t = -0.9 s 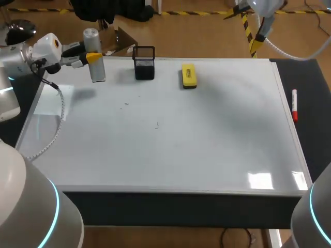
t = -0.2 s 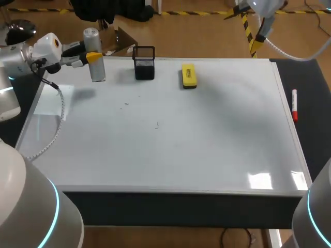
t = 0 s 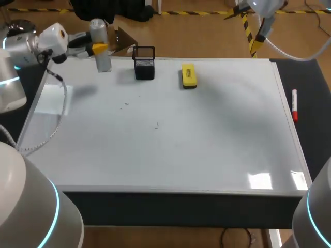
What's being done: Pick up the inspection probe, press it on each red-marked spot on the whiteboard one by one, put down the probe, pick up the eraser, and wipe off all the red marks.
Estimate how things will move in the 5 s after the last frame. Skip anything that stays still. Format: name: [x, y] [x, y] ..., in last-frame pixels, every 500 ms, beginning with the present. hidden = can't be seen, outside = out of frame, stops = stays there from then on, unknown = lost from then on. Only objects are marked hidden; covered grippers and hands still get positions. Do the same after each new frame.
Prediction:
silver cylindrical probe: [101, 45] [115, 22] [136, 17] [144, 27] [143, 35] [145, 44] [146, 50] [145, 51] stops
robot's left gripper: [104, 37] [118, 13] [142, 11] [148, 21] [147, 29] [149, 39] [150, 42] [150, 44] [148, 40] [136, 30] [118, 29]

